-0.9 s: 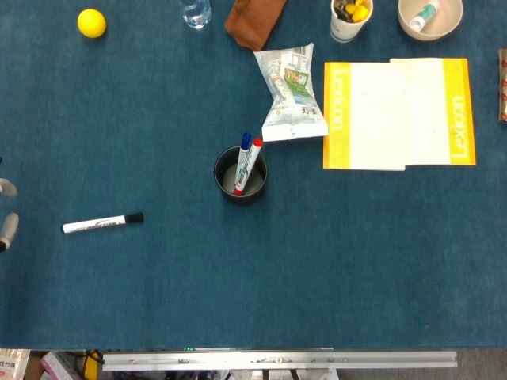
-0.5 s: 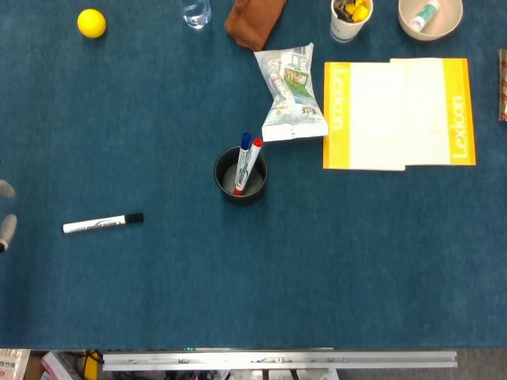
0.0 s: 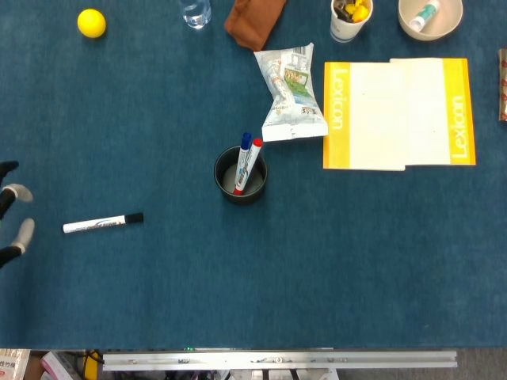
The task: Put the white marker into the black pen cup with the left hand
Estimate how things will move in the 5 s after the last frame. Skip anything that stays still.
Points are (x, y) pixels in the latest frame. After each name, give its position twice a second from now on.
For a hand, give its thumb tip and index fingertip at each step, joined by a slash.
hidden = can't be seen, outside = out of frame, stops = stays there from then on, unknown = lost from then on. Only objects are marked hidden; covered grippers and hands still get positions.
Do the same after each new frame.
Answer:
white marker with black cap: (102, 223) (102, 223) (102, 223) (102, 223) (102, 223) (102, 223) (102, 223) (102, 223) (102, 225) (103, 227) (119, 219)
left robot hand: (30, 221)/(30, 199) (61, 239)/(61, 217) (93, 236)/(86, 207) (99, 239)/(96, 211) (109, 237)/(113, 210) (116, 232)/(116, 207) (116, 230)/(116, 210) (115, 229)/(113, 210) (112, 229)/(108, 217) (112, 232)/(109, 221) (128, 226)/(124, 215)

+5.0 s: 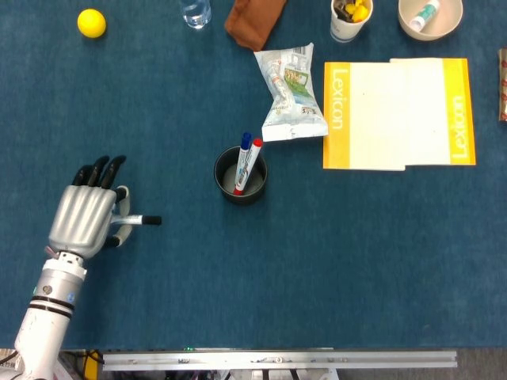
white marker with black cap: (119, 219) (163, 189) (220, 189) (246, 185) (262, 180) (258, 175) (251, 178) stops
left robot hand: (128, 226)/(124, 215) (175, 196)/(170, 183) (231, 196)/(223, 182) (254, 191)/(246, 178) (269, 186)/(260, 173) (264, 180)/(258, 164) (257, 182)/(255, 143) (219, 186)/(224, 141) (149, 193)/(154, 158) (72, 203)/(72, 177) (11, 211)/(6, 192)

